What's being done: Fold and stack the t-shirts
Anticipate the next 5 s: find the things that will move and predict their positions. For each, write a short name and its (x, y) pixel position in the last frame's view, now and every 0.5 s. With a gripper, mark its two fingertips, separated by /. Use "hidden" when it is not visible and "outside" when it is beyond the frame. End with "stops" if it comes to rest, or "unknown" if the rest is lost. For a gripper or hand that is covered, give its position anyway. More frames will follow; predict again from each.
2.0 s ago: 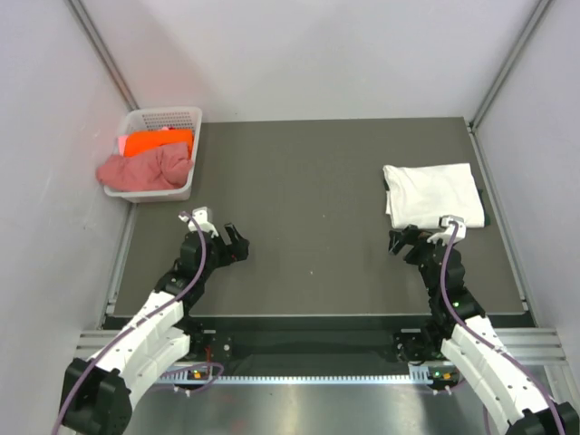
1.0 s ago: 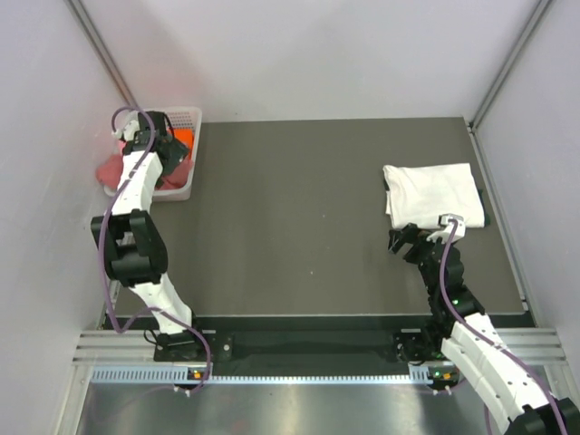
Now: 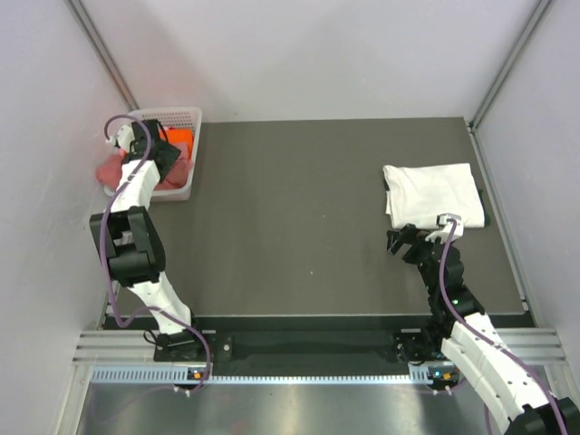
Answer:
salmon pink t-shirt: (148, 169) (148, 169) (166, 158) (240, 196) (324, 119) (271, 212) stops
folded white t-shirt: (434, 196) (434, 196) (434, 196) (434, 196) (434, 196) (434, 196) (434, 196) (434, 196) (453, 197) stops
folded dark green t-shirt: (437, 198) (437, 198) (437, 198) (437, 198) (437, 198) (437, 198) (437, 198) (437, 198) (456, 198) stops
robot's left gripper: (163, 173)/(173, 157) (173, 169)/(173, 169) (134, 124)/(134, 124) (248, 98)/(248, 98) (296, 108)/(296, 108) (243, 273)/(263, 263) (233, 258)/(254, 250) (225, 248)/(245, 240) (229, 249)/(254, 241) (245, 229)/(270, 221) (273, 227)/(273, 227)
robot's right gripper: (390, 231)/(418, 237) (389, 231)/(418, 237) (390, 229)/(418, 234) (389, 228)/(417, 234) (392, 228)/(420, 235) (397, 224)/(426, 232) (376, 199)/(390, 201) (378, 209)/(390, 210) (402, 204)/(421, 212) (355, 210)/(375, 212) (329, 229)/(349, 229)

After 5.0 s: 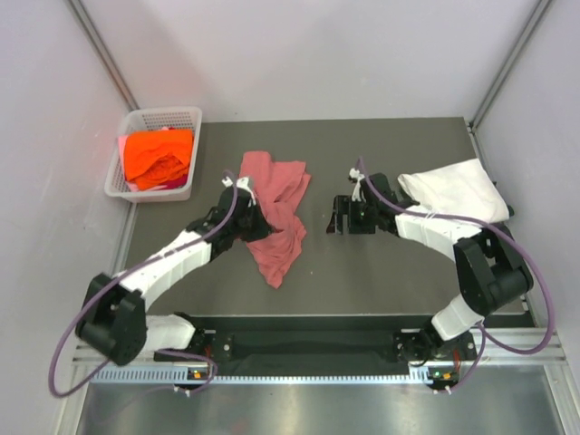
salmon pink t-shirt: (271, 212) (271, 212) (271, 212) (309, 213) (329, 223) (330, 223) (330, 223) (334, 205) (329, 179) (316, 197) (308, 209)
robot's left gripper: (273, 230)/(273, 230) (238, 246)/(239, 246) (239, 244)/(245, 241) (234, 238)/(251, 232) (247, 214)/(274, 204) (236, 174)/(260, 161) (251, 170)/(255, 168) (241, 155)/(241, 155) (196, 167)/(197, 166) (202, 214)/(218, 198) (223, 200)/(239, 188)
robot's right gripper: (327, 231)/(348, 231) (292, 240)/(311, 236) (293, 242)/(293, 242) (370, 226)/(388, 228) (371, 228)/(395, 229) (388, 212)/(414, 218) (398, 219)/(400, 220) (403, 174)/(403, 174) (417, 192)/(428, 198) (406, 208)/(425, 217) (383, 192)/(400, 197)

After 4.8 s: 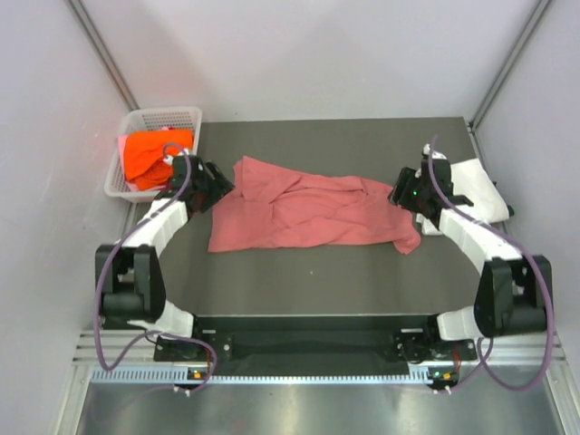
salmon pink t-shirt: (308, 209) (308, 209) (308, 209) (308, 209) (308, 209) (308, 209) (308, 209) (308, 209) (307, 208) (309, 194) (254, 217)
robot's left gripper: (217, 200)/(233, 187) (218, 210)/(235, 198) (207, 213)/(226, 202) (204, 215)/(223, 203) (208, 215)/(223, 206) (210, 207)/(214, 204) (208, 209)/(218, 203) (215, 205)/(215, 205) (209, 190)/(209, 190) (194, 115)/(194, 115) (60, 132)/(60, 132)
robot's right gripper: (390, 197)/(406, 202) (377, 192)/(394, 196) (380, 187)/(391, 189) (380, 194)/(380, 194) (392, 186)/(392, 186) (391, 197)/(391, 197) (390, 197)/(390, 197) (389, 197)/(389, 197) (393, 194)/(393, 194) (406, 134)/(406, 134) (477, 151)/(477, 151)

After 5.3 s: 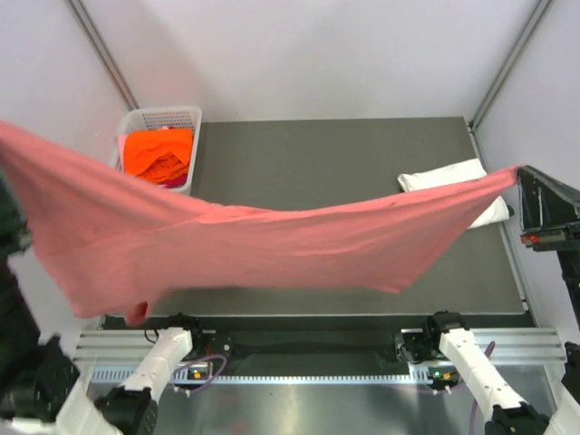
salmon pink t-shirt: (217, 233) (312, 263) (319, 93) (301, 129) (308, 168) (304, 189) (304, 195) (303, 196) (302, 194) (301, 191) (301, 189)
robot's left gripper: outside (186, 81)/(186, 81) outside (218, 91)/(218, 91) (204, 157)/(204, 157) (195, 213)/(195, 213) (199, 223)/(199, 223) (208, 209)/(208, 209) (208, 186)/(208, 186) (207, 172)/(207, 172) (205, 163)/(205, 163)
robot's right gripper: (524, 160)/(524, 160) (436, 126)/(436, 126) (478, 33)/(478, 33) (413, 139)/(413, 139) (403, 206)/(403, 206) (413, 240)/(413, 240) (415, 246)/(415, 246) (412, 238)/(412, 238) (407, 217)/(407, 217) (405, 205)/(405, 205) (406, 202)/(406, 202)

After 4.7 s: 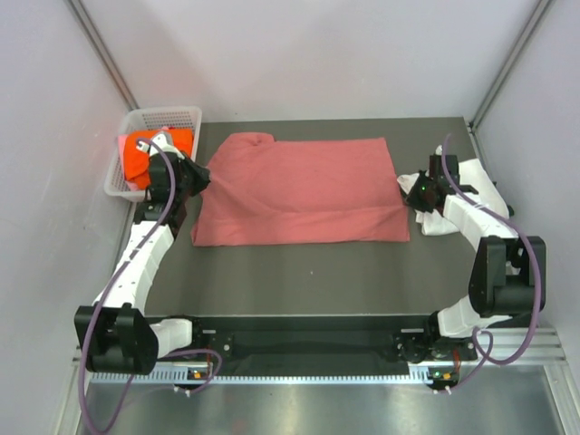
robot's left gripper: (206, 171)/(206, 171) (207, 163)/(207, 163) (209, 161)/(209, 161) (212, 161)/(214, 159) (189, 167)/(211, 148) (174, 208)/(193, 186) (193, 247)/(205, 226) (197, 247)/(207, 227) (202, 252)/(210, 235) (197, 250)/(204, 236) (199, 244)/(202, 236)
robot's right gripper: (406, 203)/(406, 203) (406, 200)/(406, 200) (404, 197)/(404, 197) (399, 190)/(402, 192) (399, 182)/(417, 191) (415, 210)/(433, 227) (399, 225)/(410, 241) (398, 224)/(402, 230) (404, 228)/(404, 228) stops

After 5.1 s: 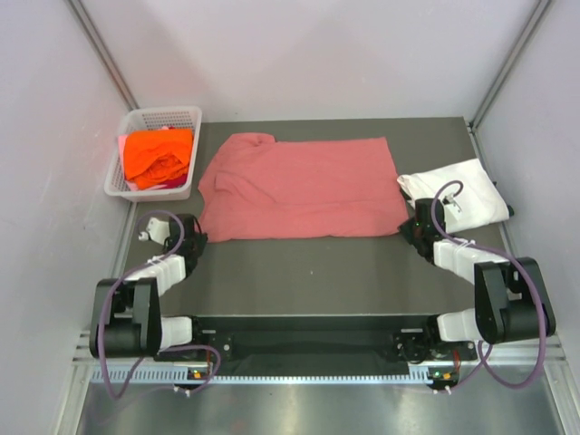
salmon pink t-shirt: (301, 188) (299, 184) (289, 164) (296, 195) (292, 200) (302, 164) (303, 181) (303, 208) (304, 214) stops
robot's left gripper: (200, 240)/(201, 237) (197, 228)/(197, 228) (169, 168)/(169, 168) (127, 125)/(127, 125) (163, 110)/(163, 110) (157, 86)/(157, 86) (194, 214)/(194, 214) (191, 250)/(191, 250) (182, 272)/(193, 245) (155, 201)/(173, 174) (181, 188)/(201, 167)
robot's right gripper: (403, 227)/(403, 227) (405, 214)/(405, 214) (426, 158)/(426, 158) (485, 140)/(485, 140) (436, 116)/(436, 116) (443, 98)/(443, 98) (410, 217)/(410, 217) (422, 247)/(423, 249) (429, 246)/(444, 267) (438, 198)/(462, 214) (415, 177)/(436, 187)

